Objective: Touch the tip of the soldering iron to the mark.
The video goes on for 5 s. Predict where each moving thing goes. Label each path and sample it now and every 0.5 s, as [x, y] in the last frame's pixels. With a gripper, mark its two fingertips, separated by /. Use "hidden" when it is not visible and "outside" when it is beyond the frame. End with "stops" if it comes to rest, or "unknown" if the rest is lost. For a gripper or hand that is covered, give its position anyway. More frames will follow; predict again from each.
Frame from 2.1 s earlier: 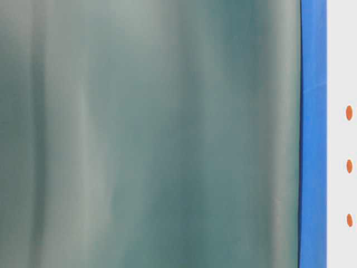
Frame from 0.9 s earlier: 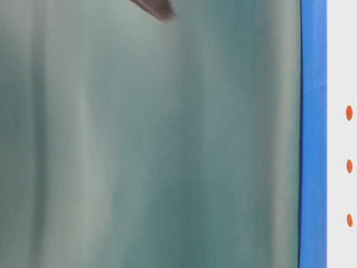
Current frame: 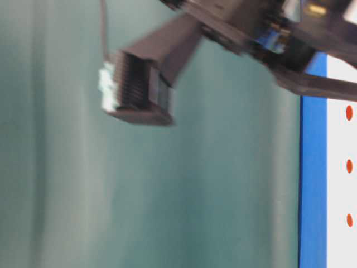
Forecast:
red soldering iron: hidden hidden hidden hidden hidden [300, 118] [262, 123] [247, 120] [247, 117] [268, 83] [267, 86]
black robot gripper: outside outside outside outside outside [324, 81]/[314, 89] [279, 104]/[274, 109] [261, 106]/[257, 109] [261, 103]/[257, 107] [279, 67]/[275, 72] [279, 70]/[275, 75]

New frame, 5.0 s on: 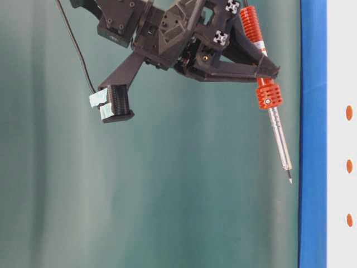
red soldering iron: [267, 87] [277, 100] [306, 122] [322, 126] [322, 126] [320, 127] [294, 128] [262, 128] [237, 121] [244, 77] [248, 54]
black robot gripper: [279, 70]/[275, 75] [290, 83]/[286, 87] [319, 105]/[314, 110] [335, 108]/[331, 113] [335, 108]/[330, 113] [332, 109]/[327, 114] [306, 110]/[302, 115] [274, 111]/[270, 116] [249, 104]/[245, 108] [257, 60]/[253, 65] [261, 37]/[257, 42]

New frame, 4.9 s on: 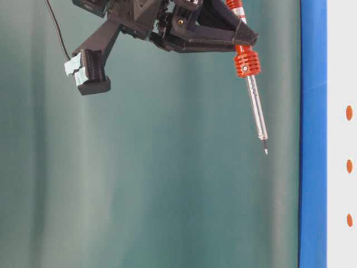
red soldering iron: [244, 54] [265, 56] [302, 69] [310, 71] [317, 73] [317, 73] [317, 73] [317, 71] [279, 72] [204, 69] [214, 38]
black robot gripper: [257, 37]/[253, 42] [277, 39]/[273, 44] [313, 52]/[309, 57] [322, 54]/[318, 59] [329, 56]/[325, 61] [330, 55]/[325, 60] [330, 55]/[326, 60] [329, 53]/[325, 58] [291, 55]/[286, 60] [215, 54]/[211, 59] [225, 22]/[221, 27]

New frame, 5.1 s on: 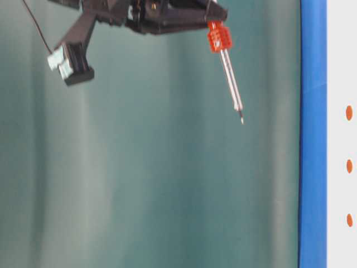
red soldering iron: [216, 30] [229, 14] [287, 15] [310, 20] [313, 21] [313, 21] [313, 21] [313, 21] [262, 27] [207, 21] [199, 6]
black robot gripper: [227, 13]/[223, 18] [238, 1]/[234, 3] [297, 0]/[293, 2] [321, 2]/[317, 6] [325, 3]/[321, 7] [325, 3]/[321, 7] [325, 3]/[321, 7] [325, 3]/[321, 7] [273, 10]/[269, 15] [218, 4]/[214, 9] outside

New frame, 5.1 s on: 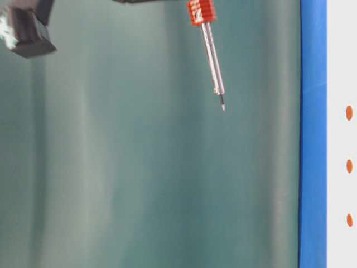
red soldering iron: [199, 3] hidden hidden hidden [279, 134] [302, 146] hidden hidden hidden hidden hidden
black robot gripper: outside outside outside outside [307, 105]/[295, 111] [330, 119]/[317, 125] outside outside outside outside [348, 59]/[304, 77]

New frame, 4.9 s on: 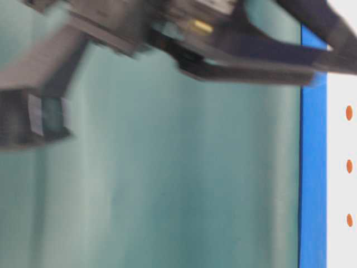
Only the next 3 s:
black robot gripper: [356, 60]/[312, 79] [307, 54]/[267, 70] [260, 110]/[254, 114] [202, 66]/[189, 71] outside outside outside

